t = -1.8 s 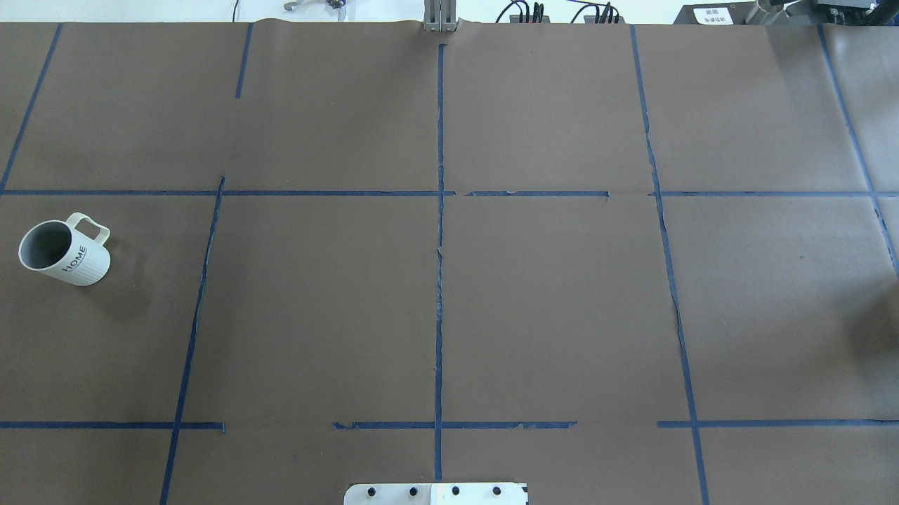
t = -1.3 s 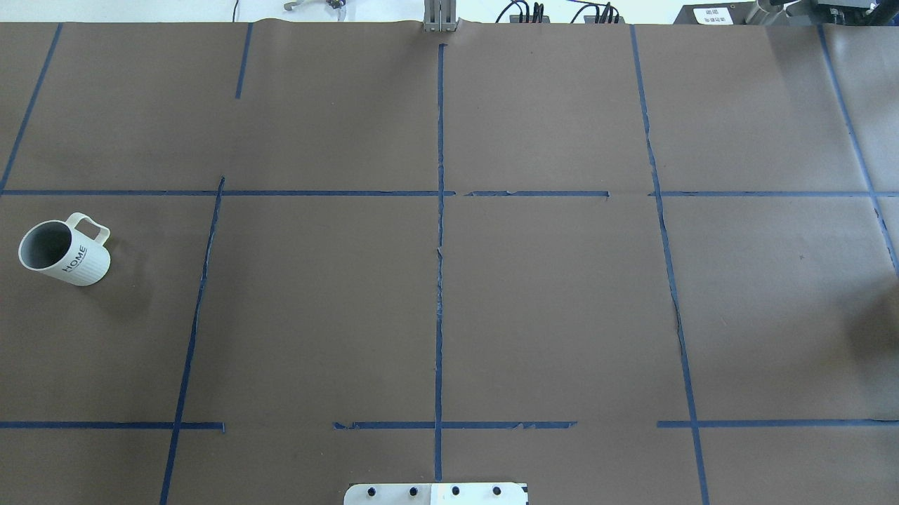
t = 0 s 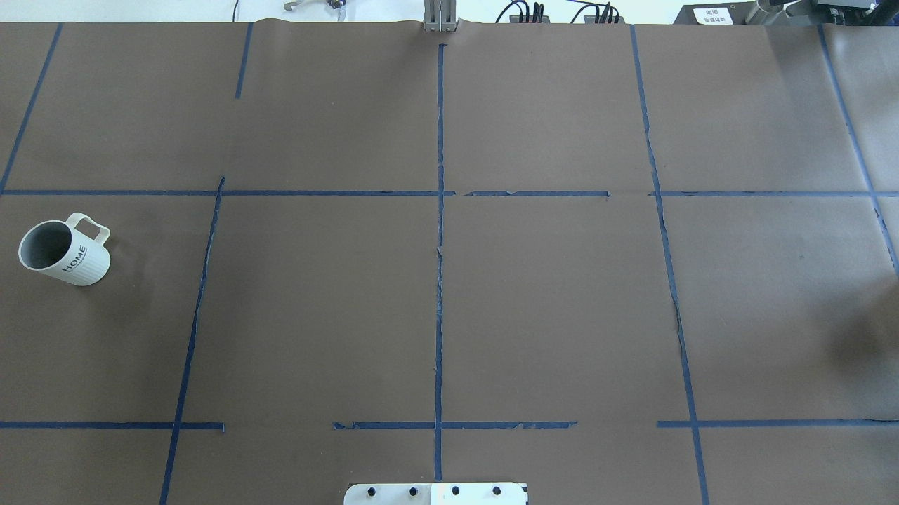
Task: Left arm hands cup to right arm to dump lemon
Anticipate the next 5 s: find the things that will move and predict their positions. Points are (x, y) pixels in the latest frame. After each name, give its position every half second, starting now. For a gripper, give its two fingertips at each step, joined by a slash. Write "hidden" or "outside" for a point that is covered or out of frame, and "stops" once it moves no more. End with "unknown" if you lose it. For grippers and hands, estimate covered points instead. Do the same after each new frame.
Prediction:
white mug: (66, 251) (66, 251) (66, 251) (71, 240) (75, 228) (125, 201) (220, 159) (293, 148) (345, 160) (391, 178) (430, 192)
robot's left gripper: outside outside/(10, 212) outside/(39, 233) (15, 231)/(35, 233) (31, 223)/(32, 223) (51, 190)/(52, 190) (166, 145)/(168, 145) (259, 145)/(260, 144) (304, 152)/(305, 151) (358, 183)/(360, 182) (388, 198)/(389, 197)
robot's right gripper: outside outside outside outside outside outside (737, 137)/(765, 96) (572, 152)/(598, 104) (442, 200)/(480, 150) (415, 224)/(456, 175) (413, 228)/(454, 179)

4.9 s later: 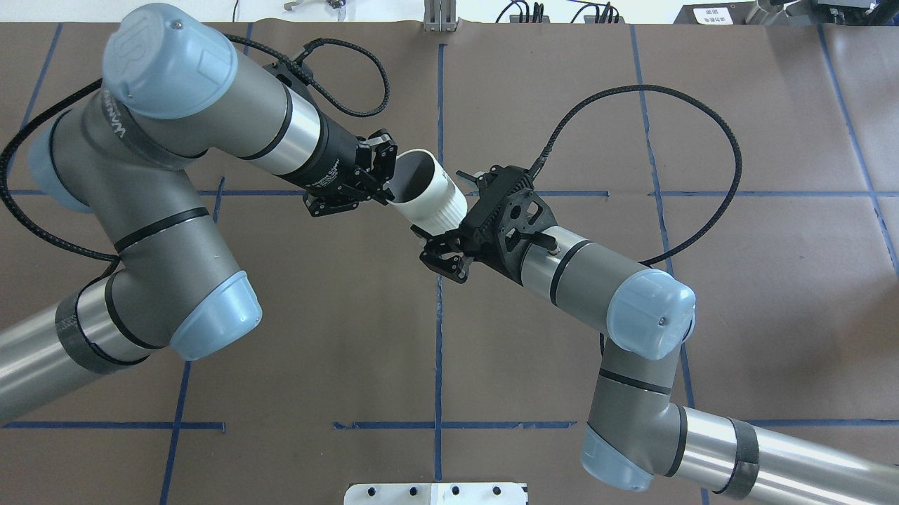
white mug: (428, 192) (437, 193) (438, 195) (437, 197) (439, 198) (482, 166) (606, 139) (758, 155) (864, 198) hidden hidden
robot's left gripper: (385, 197)/(387, 196) (396, 201)/(397, 200) (398, 203)/(400, 201) (394, 215)/(406, 206) (308, 209)/(362, 179) (202, 208)/(262, 205) (124, 201)/(185, 205) (125, 199)/(188, 198) (131, 201)/(193, 199) (134, 199)/(196, 198) (140, 196)/(202, 195)
robot's right gripper: (413, 227)/(454, 179) (415, 227)/(456, 178) (416, 225)/(458, 177) (415, 228)/(452, 185) (418, 229)/(456, 187) (448, 197)/(492, 164) (569, 152)/(617, 131) (704, 170)/(752, 160) (833, 219)/(871, 209) outside outside

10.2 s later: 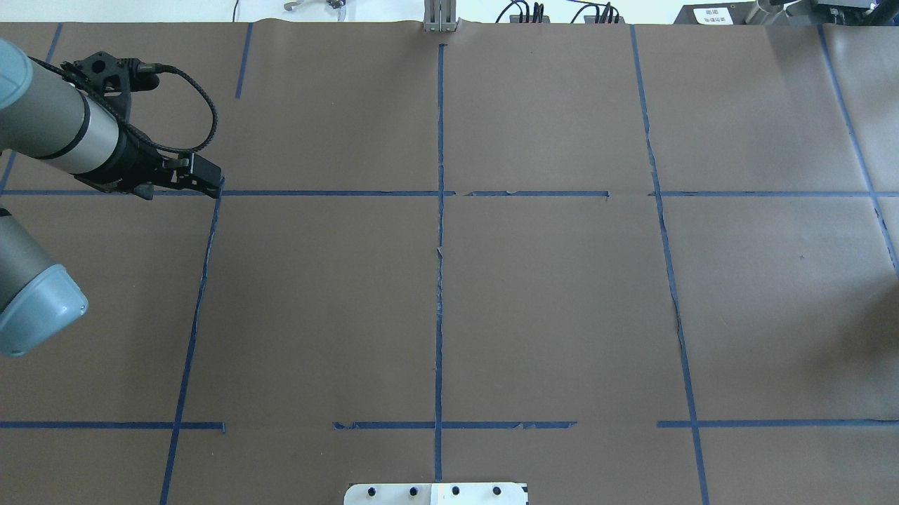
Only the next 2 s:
white mug: hidden (881, 98) (746, 85) (587, 104) (506, 123)
robot's left gripper: (152, 193)/(213, 192) (164, 187)/(226, 187) (214, 173)/(275, 175) (228, 183)/(293, 180) (254, 173)/(318, 159)
robot's right gripper: outside (881, 100)/outside (703, 102)/(744, 87) (536, 132)/(583, 114) (462, 148)/(509, 126)

